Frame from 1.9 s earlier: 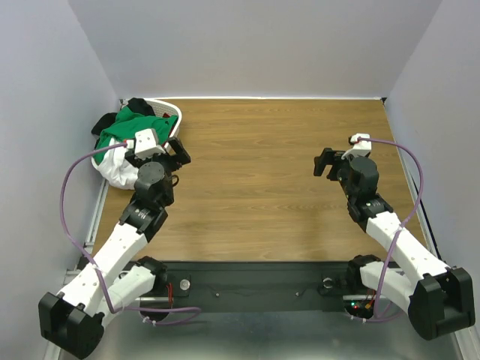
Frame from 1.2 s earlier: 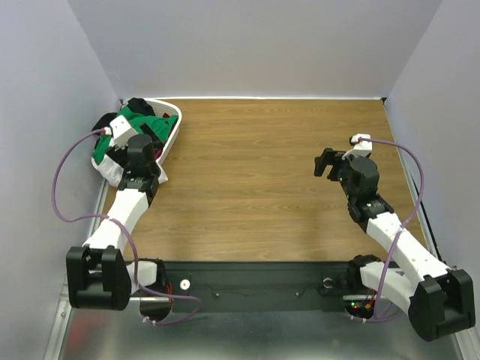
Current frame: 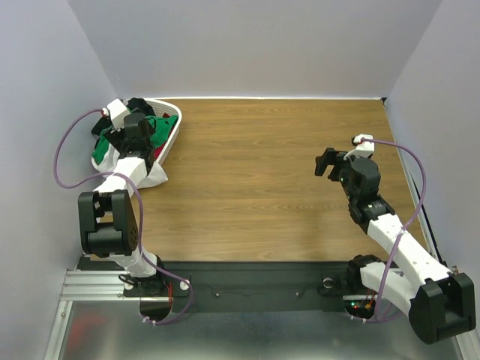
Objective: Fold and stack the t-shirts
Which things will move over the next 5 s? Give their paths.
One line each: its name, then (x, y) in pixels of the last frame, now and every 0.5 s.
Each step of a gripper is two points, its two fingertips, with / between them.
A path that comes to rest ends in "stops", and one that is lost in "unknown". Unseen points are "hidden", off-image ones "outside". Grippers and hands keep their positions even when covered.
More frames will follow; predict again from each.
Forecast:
green t-shirt: (135, 133) (140, 120) (142, 100) (149, 69) (192, 57) (225, 103) (257, 150) (286, 190) stops
white t-shirt: (128, 166) (132, 166) (137, 164) (184, 178) (187, 179) (187, 179) (187, 179) (187, 179) (188, 180) (186, 164) (147, 134)
robot's left gripper: (120, 140)/(139, 125) (132, 130)/(132, 130) (116, 41)/(116, 41) outside outside (281, 10)/(281, 10) (232, 132)/(256, 134) (181, 156)/(206, 149) (179, 173)/(201, 167) (190, 160)/(191, 160) (119, 92)/(120, 92)
robot's right gripper: (318, 157)/(343, 159) (317, 158)/(342, 161) (316, 159)/(341, 162) (316, 159)/(341, 162) (317, 160)/(341, 163) (343, 149)/(368, 158) (345, 151)/(371, 162) (340, 153)/(365, 163) (344, 151)/(369, 161) (344, 151)/(369, 161) (340, 153)/(366, 162)

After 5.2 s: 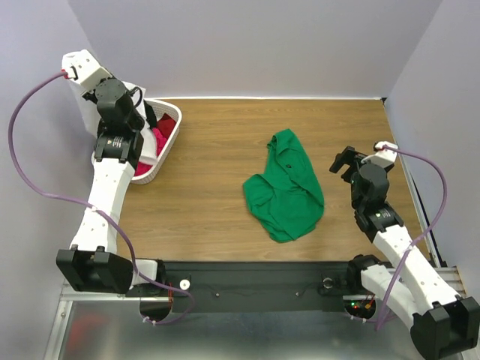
white t-shirt: (116, 120) (125, 140) (129, 145) stops
robot's left gripper: (104, 82)/(104, 82) (112, 121)/(136, 106) (187, 119)/(216, 113) (271, 191)/(292, 199) (282, 196)/(293, 200) (279, 194)/(279, 194) (273, 191)/(273, 191) (275, 195)/(276, 195) (273, 200)/(280, 201) (281, 201)/(281, 201) (258, 177)/(258, 177)
robot's right gripper: (339, 153)/(365, 163) (335, 155)/(360, 164) (325, 160)/(350, 166) (321, 164)/(345, 170) (322, 165)/(347, 172) (315, 170)/(338, 176) (301, 180)/(321, 183) (296, 183)/(314, 186) (296, 185)/(312, 188) (298, 185)/(311, 187) (306, 182)/(306, 182)

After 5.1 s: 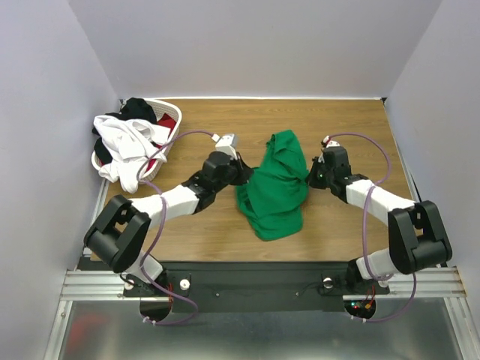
green t-shirt: (275, 189) (269, 183) (294, 184) (305, 192) (305, 192) (306, 192) (311, 190) (316, 189) stops
robot's left gripper: (253, 171)/(253, 171) (233, 155)/(233, 155) (300, 171)/(300, 171) (258, 155)/(280, 157) (238, 166)/(260, 166) (240, 167)/(262, 168) (236, 164)/(258, 165) (246, 173)/(266, 176) (269, 202)/(287, 208) (282, 212)/(296, 216) (288, 218)/(297, 220)
robot's right gripper: (307, 180)/(307, 180) (320, 163)/(320, 163) (356, 140)/(363, 143) (321, 165)/(344, 171) (299, 200)/(319, 202) (304, 212)/(310, 212) (322, 166)/(322, 166) (380, 151)/(380, 151) (378, 153)/(378, 153) stops

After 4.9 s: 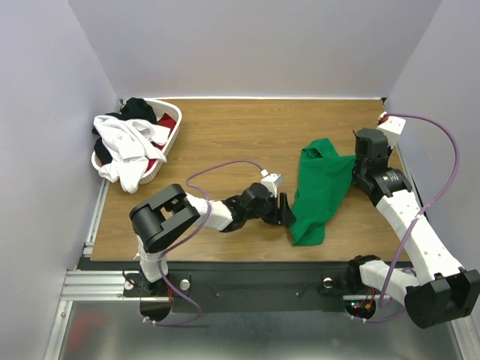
green t-shirt: (319, 190) (319, 190) (310, 185) (277, 130) (260, 133) (272, 159) (272, 150) (284, 97) (307, 149) (302, 177) (290, 185)
robot's left gripper: (286, 217)/(297, 220) (293, 221)/(296, 221) (273, 193)/(273, 193) (187, 109)/(187, 109) (151, 105)/(151, 105) (168, 102)/(168, 102) (183, 84)/(183, 84) (177, 73)/(177, 73) (171, 112)/(171, 112) (204, 116)/(204, 116) (184, 133)/(208, 134)
robot's right gripper: (375, 154)/(375, 154) (375, 154)/(375, 154) (365, 151)/(365, 151) (364, 101)/(364, 101) (370, 90)/(370, 90) (387, 84)/(387, 84) (347, 83)/(347, 83) (367, 63)/(367, 63) (443, 80)/(443, 80) (383, 74)/(383, 74) (329, 109)/(354, 109)

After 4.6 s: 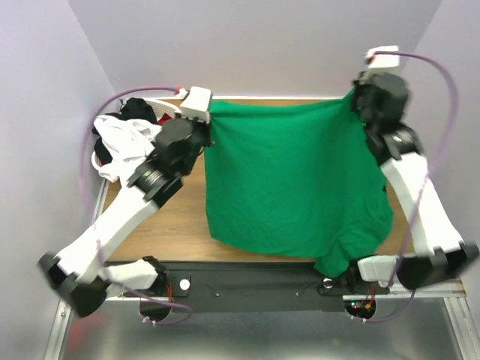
green t-shirt: (299, 182) (288, 186) (283, 187) (284, 183) (285, 177) (286, 170) (287, 169) (288, 169) (287, 167) (281, 164) (281, 164)
robot's left gripper: (208, 119)/(208, 119) (185, 125)/(210, 125) (223, 148)/(246, 149) (219, 152)/(241, 152) (223, 139)/(243, 138) (224, 126)/(244, 124) (222, 133)/(243, 131) (222, 137)/(242, 135) (222, 125)/(241, 123) (217, 117)/(234, 113) (194, 126)/(218, 118)
robot's right gripper: (361, 87)/(361, 87) (331, 110)/(357, 110) (316, 141)/(340, 143) (309, 150)/(331, 154) (313, 134)/(333, 139) (311, 129)/(331, 134) (314, 141)/(335, 146) (316, 149)/(338, 153) (312, 149)/(333, 153) (307, 144)/(327, 149) (313, 135)/(335, 141)

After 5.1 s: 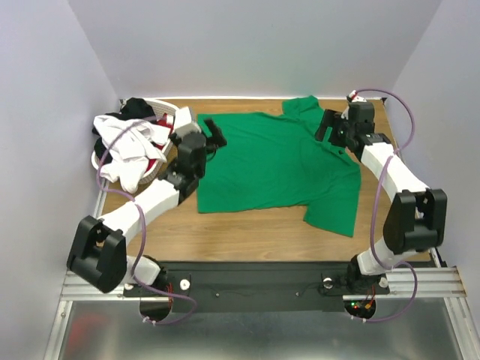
robot's left gripper: (195, 139)/(218, 130) (193, 191)/(213, 178) (191, 205)/(209, 191) (193, 210)/(209, 197) (195, 211)/(209, 200) (198, 211)/(205, 205) (202, 208)/(202, 208) (191, 185)/(191, 185) (189, 174)/(189, 174) (190, 173)/(190, 173) (191, 171)/(192, 171)
robot's right gripper: (315, 135)/(337, 140) (320, 161)/(342, 167) (322, 161)/(344, 168) (322, 161)/(345, 168) (323, 161)/(345, 168) (323, 160)/(345, 167) (324, 161)/(346, 168) (330, 171)/(352, 180) (322, 179)/(344, 187) (305, 200)/(329, 206) (313, 224)/(336, 233)

